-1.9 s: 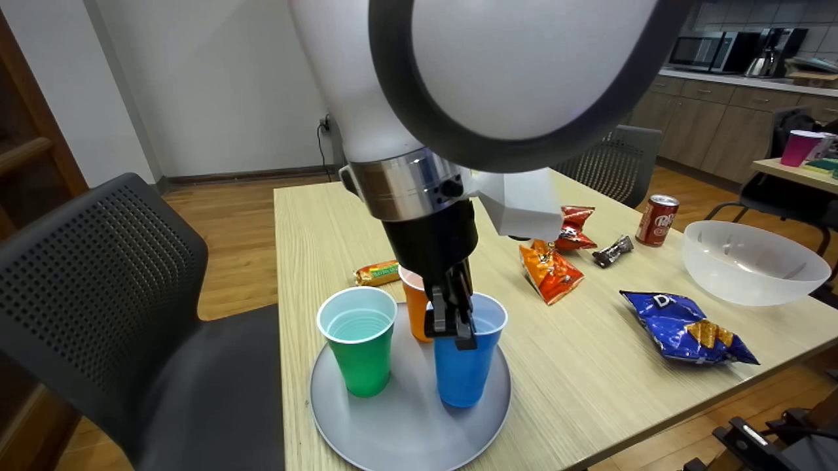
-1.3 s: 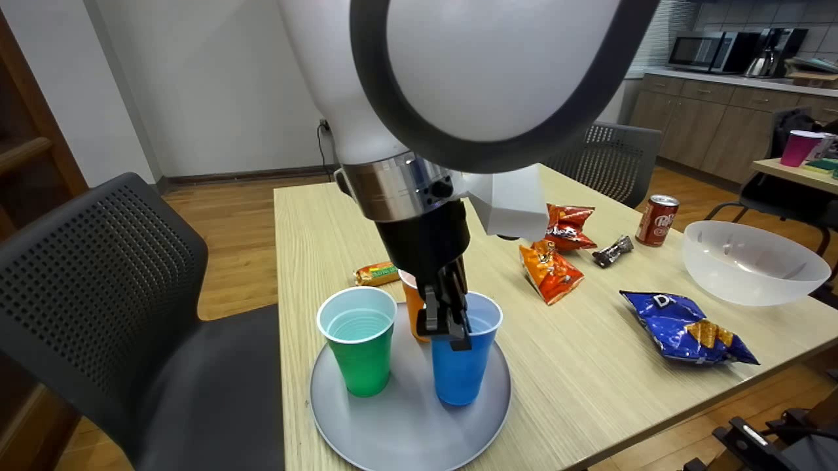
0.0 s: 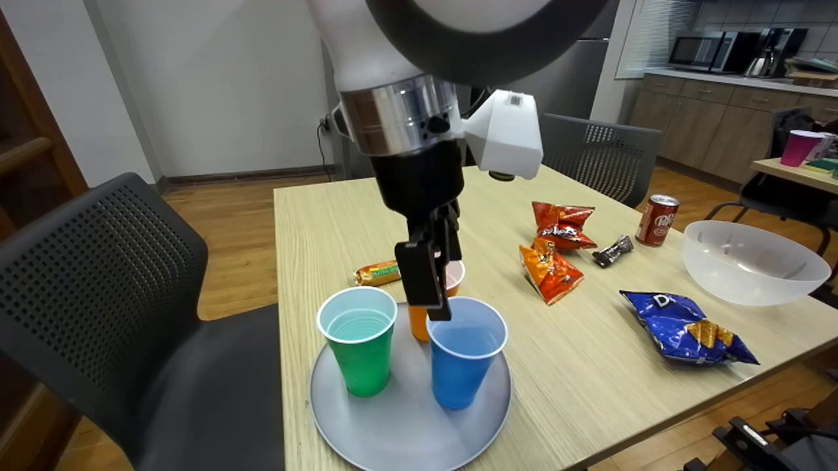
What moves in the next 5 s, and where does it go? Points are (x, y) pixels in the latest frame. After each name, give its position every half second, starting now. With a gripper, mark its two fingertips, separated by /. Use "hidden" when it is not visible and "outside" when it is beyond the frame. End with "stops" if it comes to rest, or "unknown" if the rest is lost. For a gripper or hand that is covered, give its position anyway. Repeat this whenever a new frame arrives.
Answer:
gripper: (449, 261)/(443, 316) (473, 205)/(460, 246) (512, 177)/(493, 206) (554, 171)/(531, 192) (587, 172)/(557, 186) (594, 176)/(563, 188) (588, 186)/(553, 195) (583, 201)/(544, 206) (583, 219)/(541, 218) (581, 237)/(536, 233) (577, 250)/(532, 244)

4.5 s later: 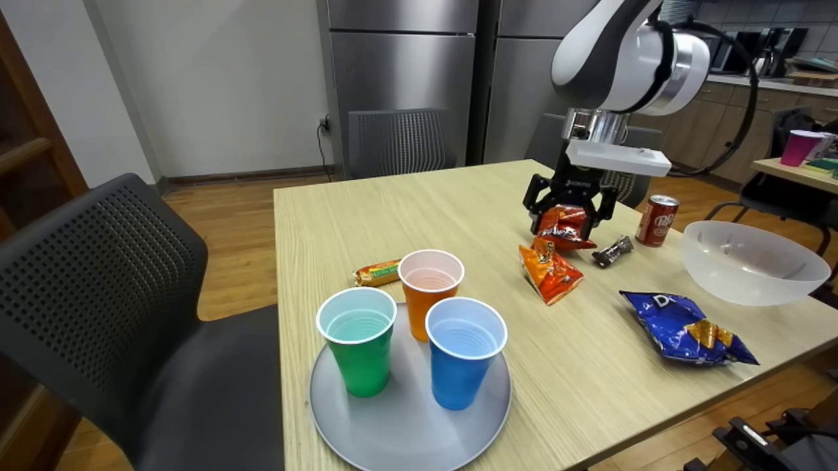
orange snack bag: (550, 272) (550, 272) (550, 272) (550, 272) (550, 270) (549, 257) (548, 243) (559, 226) (592, 209) (640, 202) (692, 214)
gripper: (580, 238)/(536, 234) (577, 250)/(532, 244) (578, 253)/(533, 247) (576, 256)/(535, 250) (561, 259)/(546, 256) (553, 257)/(552, 257) (545, 237)/(544, 237) (557, 210)/(557, 210) (595, 192)/(594, 192) (645, 187)/(645, 186) (704, 200)/(704, 200)

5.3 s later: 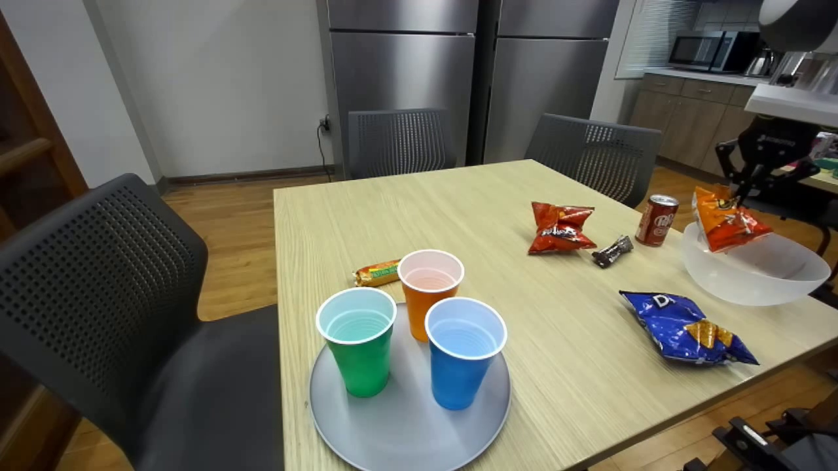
orange snack bag: (727, 221) (728, 231) (729, 241) (727, 251) (720, 259) stops
gripper: (734, 206)/(733, 206) (755, 223)/(755, 223) (744, 229)/(744, 229) (730, 239)/(729, 239) (724, 248)/(716, 246) (731, 232)/(690, 222) (731, 202)/(673, 192) (708, 194)/(652, 190) (700, 215)/(651, 220) (722, 247)/(685, 260) (750, 278)/(726, 298)

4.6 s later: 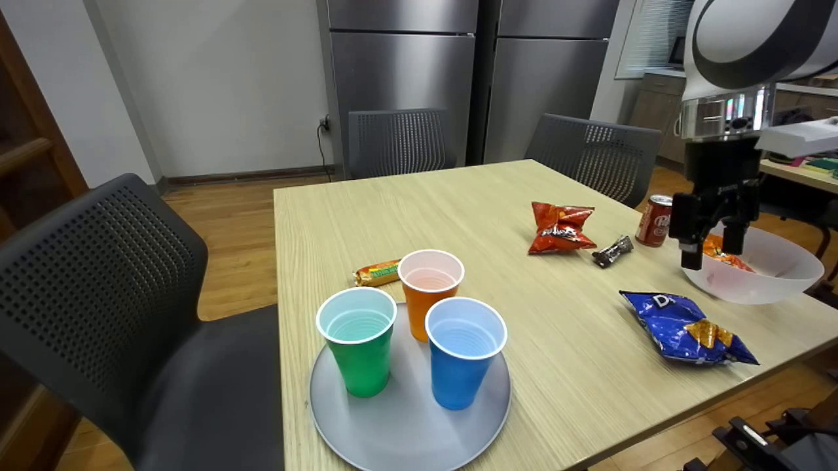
blue chip bag: (686, 330) (686, 330) (686, 330) (686, 330) (686, 330) (685, 326) (677, 314) (671, 279) (675, 233) (706, 213) (727, 219)
gripper: (728, 253)/(695, 268) (754, 285)/(729, 305) (749, 307)/(725, 328) (727, 308)/(701, 327) (702, 313)/(683, 327) (686, 319)/(682, 322) (677, 309)/(677, 309) (666, 273)/(666, 273) (675, 224)/(674, 224) (706, 202)/(706, 202) (734, 209)/(733, 209)

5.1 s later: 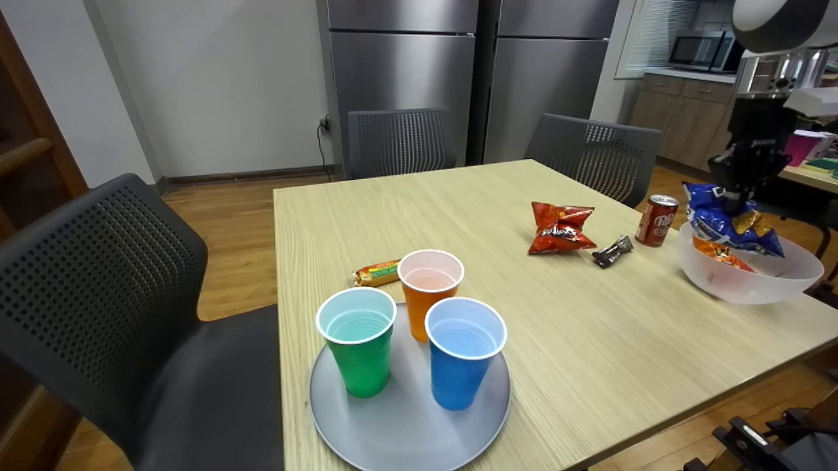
blue chip bag: (731, 222) (725, 234) (721, 240) (717, 241) (718, 243) (721, 245) stops
gripper: (733, 214)/(733, 214) (729, 230)/(729, 230) (723, 231)/(722, 231) (720, 233)/(719, 233) (723, 238)/(715, 238) (736, 226)/(699, 225) (727, 186)/(681, 186) (684, 169)/(642, 169) (644, 168)/(602, 170) (615, 186)/(572, 187) (600, 203)/(556, 203)

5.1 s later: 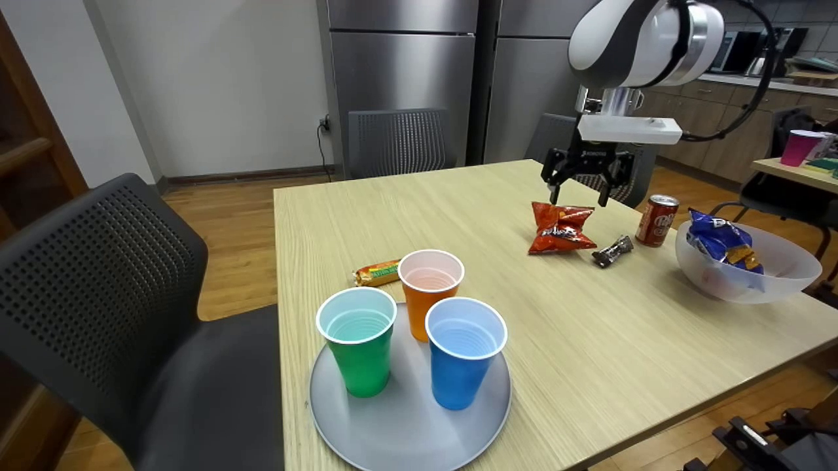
red chip bag: (562, 229) (562, 229) (562, 229) (560, 229) (559, 223) (558, 211) (557, 199) (585, 186) (625, 173) (664, 160) (716, 170)
gripper: (599, 204)/(555, 204) (592, 210)/(549, 209) (584, 217)/(542, 216) (574, 221)/(541, 220) (561, 224)/(552, 223) (556, 222)/(556, 222) (552, 200)/(552, 200) (565, 173)/(564, 173) (600, 155)/(599, 155) (658, 152)/(657, 151) (717, 164)/(716, 164)

